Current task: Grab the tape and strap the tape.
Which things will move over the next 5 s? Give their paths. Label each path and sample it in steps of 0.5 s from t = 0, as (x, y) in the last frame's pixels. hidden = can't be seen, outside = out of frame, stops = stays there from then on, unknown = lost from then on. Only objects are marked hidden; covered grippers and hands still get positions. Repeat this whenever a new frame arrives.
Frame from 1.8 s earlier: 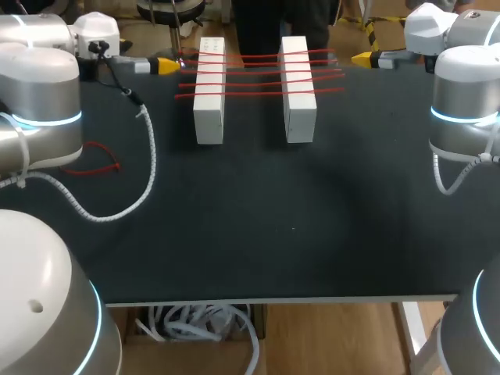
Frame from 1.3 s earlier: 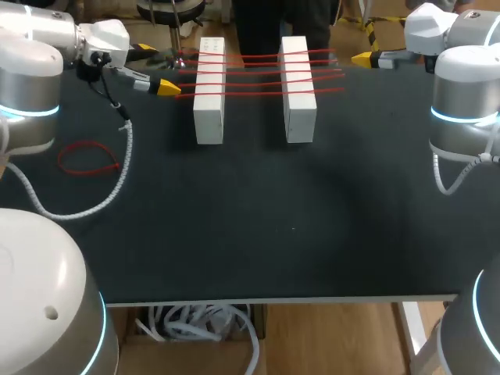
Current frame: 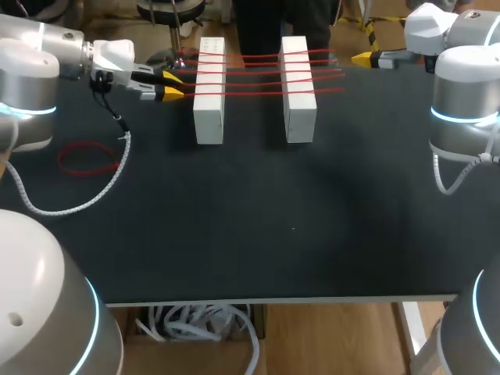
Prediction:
red zip tie: (259, 94) (259, 94) (259, 94) (259, 94) (259, 94) (260, 92) (264, 88) (266, 81) (267, 82) (270, 82) (291, 63)
robot's left gripper: (177, 87) (177, 90) (175, 93) (174, 94) (175, 94) (176, 91) (183, 80) (185, 73) (185, 72) (190, 66) (205, 59)

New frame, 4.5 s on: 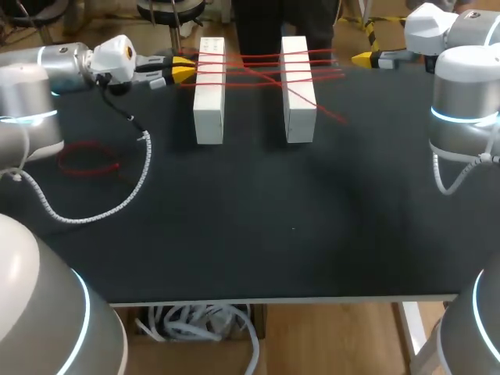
red zip tie: (270, 82) (291, 63) (299, 67) (301, 71) stops
robot's left gripper: (190, 66) (205, 59) (211, 60) stops
robot's right gripper: (378, 40) (378, 40) (378, 40) (378, 40) (382, 40) (398, 33) (405, 64) (396, 68) (392, 71) (386, 85) (386, 76)

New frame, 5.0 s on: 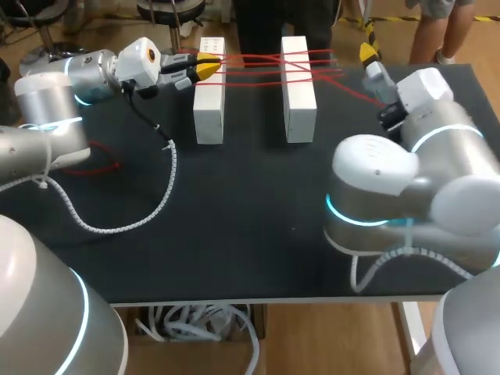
robot's right gripper: (386, 76) (396, 77) (404, 69) (382, 79) (364, 83) (357, 81) (361, 79) (365, 78) (365, 81) (365, 85) (364, 79)

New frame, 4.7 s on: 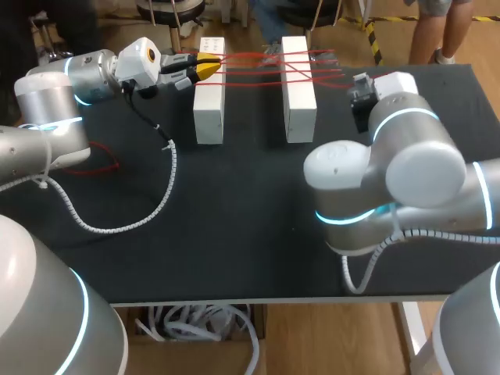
red zip tie: (306, 71) (307, 70) (307, 69) (307, 69) (305, 73) (303, 77) (302, 80) (302, 80) (305, 80) (309, 81) (312, 82)
robot's left gripper: (214, 61) (214, 61) (214, 61) (214, 61) (214, 61) (215, 67) (219, 63) (219, 59) (232, 47) (247, 41) (258, 41)
robot's right gripper: (361, 82) (365, 78) (368, 64) (366, 73) (364, 79) stops

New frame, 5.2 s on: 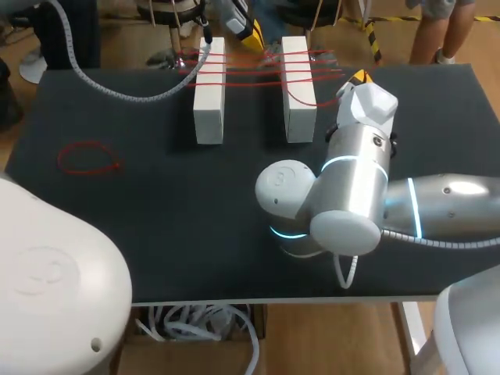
red zip tie: (313, 83) (312, 83) (310, 81) (309, 77) (307, 73) (304, 70) (302, 65) (300, 60) (300, 54) (313, 56) (312, 60)
robot's right gripper: (363, 77) (360, 77) (355, 60) (349, 54) (334, 54) (318, 51) (314, 49) (315, 45) (307, 21) (329, 27) (324, 34)

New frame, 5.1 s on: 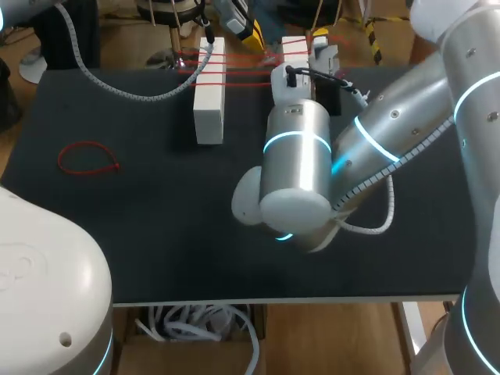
red zip tie: (312, 61) (301, 63) (297, 63) (294, 63) (289, 63) (287, 62) (286, 59) (280, 58) (249, 79) (208, 101) (125, 123)
robot's left gripper: (259, 41) (259, 41) (259, 41) (259, 41) (258, 41) (258, 41) (257, 41) (259, 41) (250, 51) (170, 94) (82, 114)
robot's right gripper: (323, 35) (308, 37) (297, 38) (291, 40) (280, 44) (274, 42) (268, 42) (283, 47) (314, 58) stops

